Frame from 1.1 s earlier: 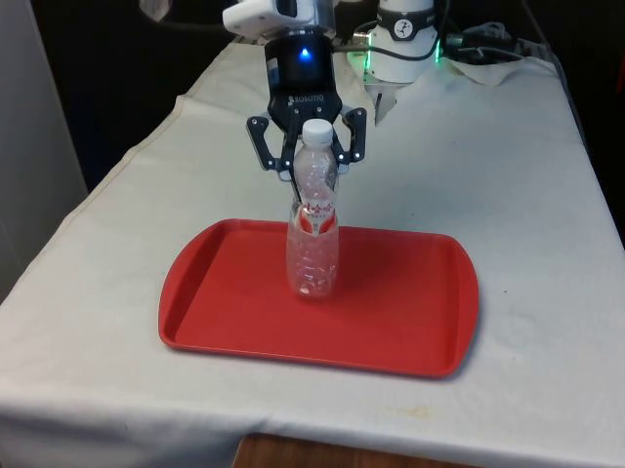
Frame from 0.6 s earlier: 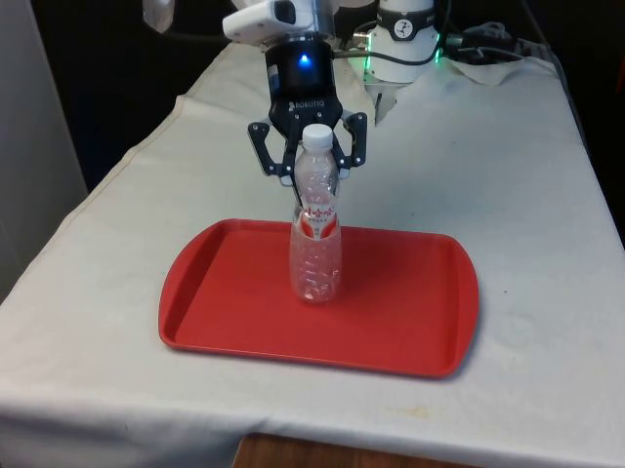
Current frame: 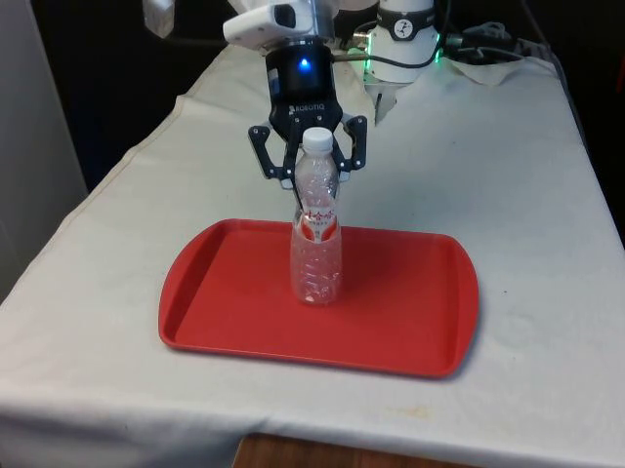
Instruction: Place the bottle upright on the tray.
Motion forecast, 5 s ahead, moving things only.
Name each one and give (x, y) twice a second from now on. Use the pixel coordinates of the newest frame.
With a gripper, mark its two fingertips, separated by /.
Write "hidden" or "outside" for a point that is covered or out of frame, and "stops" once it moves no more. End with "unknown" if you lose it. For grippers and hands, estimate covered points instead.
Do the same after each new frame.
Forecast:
gripper: (303, 212)/(331, 206) (303, 214)/(331, 208) (303, 214)/(331, 208) (303, 214)/(331, 208) (296, 212)/(338, 205) (282, 207)/(349, 198) (276, 200)/(354, 190) (275, 188)/(352, 179) (271, 172)/(348, 162) (268, 155)/(344, 146) (266, 146)/(341, 138)

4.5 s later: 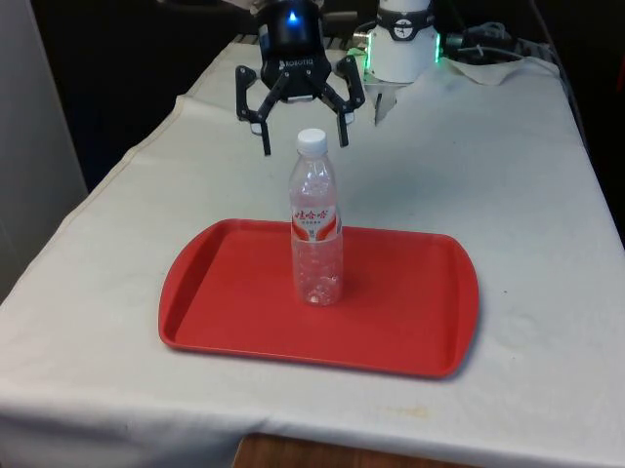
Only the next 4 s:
gripper: (268, 155)/(344, 146) (266, 146)/(341, 138) (265, 136)/(339, 131) (264, 127)/(336, 123) (264, 126)/(333, 123) (265, 125)/(329, 122) (268, 116)/(327, 114) (272, 100)/(326, 98) (274, 90)/(325, 90)

